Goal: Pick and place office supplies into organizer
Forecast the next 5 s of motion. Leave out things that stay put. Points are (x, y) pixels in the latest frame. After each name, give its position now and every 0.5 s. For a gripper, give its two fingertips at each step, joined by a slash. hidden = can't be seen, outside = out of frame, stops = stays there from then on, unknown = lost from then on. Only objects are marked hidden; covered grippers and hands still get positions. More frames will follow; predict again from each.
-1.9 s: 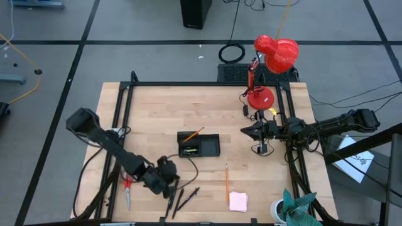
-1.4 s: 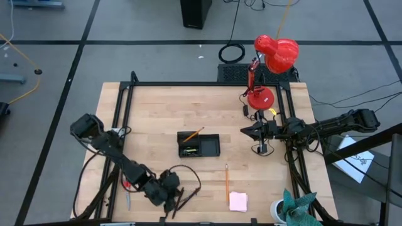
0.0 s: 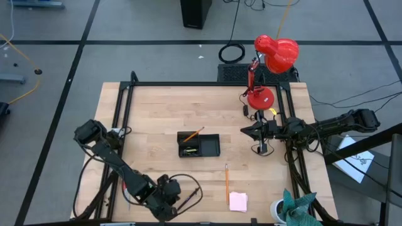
robot's left gripper: (180, 199)/(180, 199) (178, 204)/(178, 204) (169, 211)/(169, 211) (166, 208)/(166, 209) (157, 212)/(158, 212) (148, 206)/(148, 206) (149, 197)/(149, 197) (153, 186)/(153, 186) (160, 173)/(161, 173) (162, 168)/(162, 168) (162, 165)/(162, 165)

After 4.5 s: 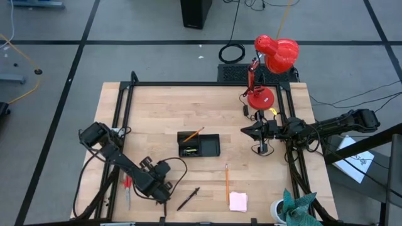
black pen: hidden hidden hidden hidden hidden (171, 169) (179, 157) (187, 143) (190, 137) stops
robot's left gripper: (162, 168)/(162, 168) (162, 165)/(162, 165) (165, 167)/(168, 171) (164, 166)/(169, 172) (164, 167)/(165, 169) (175, 165)/(176, 166) (185, 152)/(185, 153) (197, 138)/(197, 139) (198, 129)/(198, 130) (197, 133)/(197, 133) (198, 135)/(198, 136)

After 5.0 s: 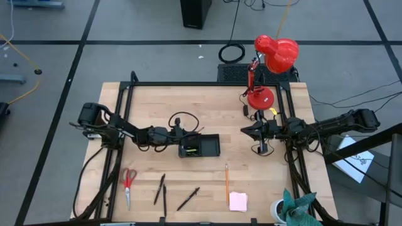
robot's left gripper: (198, 135)/(198, 136) (198, 133)/(199, 138) (192, 143)/(192, 149) (168, 182)/(169, 188) (160, 189)/(162, 194) (158, 189)/(160, 194) (146, 184)/(149, 189) (145, 181)/(147, 186) (151, 177)/(154, 182) (157, 174)/(159, 179) (159, 175)/(160, 179)

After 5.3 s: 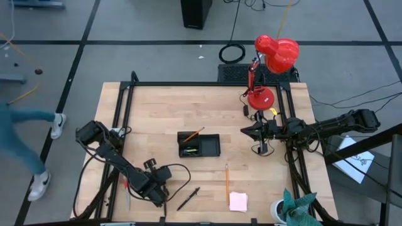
black pen: hidden (168, 174) (166, 156) (170, 144) (184, 138) (189, 132) (191, 133) (191, 134) (190, 135) stops
robot's left gripper: (164, 175)/(164, 176) (172, 168)/(173, 169) (171, 151)/(172, 153) (178, 149)/(179, 151) (190, 136)/(190, 137) (196, 133)/(196, 134) (199, 133)/(199, 135) (198, 133)/(198, 134) (198, 132)/(198, 135) (198, 132)/(198, 137) (187, 145)/(189, 150)

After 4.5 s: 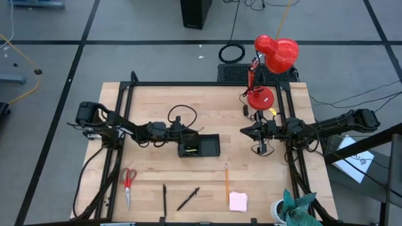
black pen: (165, 200) (165, 200) hidden (165, 200) (165, 200) hidden hidden hidden (156, 196) stops
robot's left gripper: (198, 132)/(198, 137) (187, 145)/(189, 150) (177, 199)/(179, 204) (168, 210)/(170, 215) (166, 205)/(169, 209) (159, 197)/(162, 202) (174, 196)/(176, 200) (170, 204)/(172, 209) (156, 205)/(158, 209) (153, 204)/(156, 208) (164, 202)/(166, 207)

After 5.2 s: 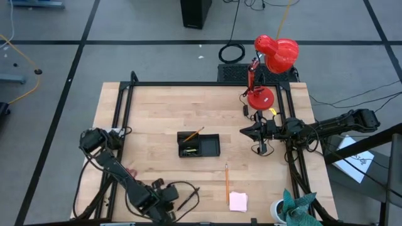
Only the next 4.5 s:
robot's left gripper: (174, 197)/(175, 202) (159, 183)/(162, 187) (159, 185)/(162, 188) (159, 186)/(162, 189) (161, 185)/(164, 189) (175, 176)/(176, 176) (180, 168)/(180, 168) (171, 175)/(172, 183) (166, 170)/(168, 180) (169, 176)/(169, 179)

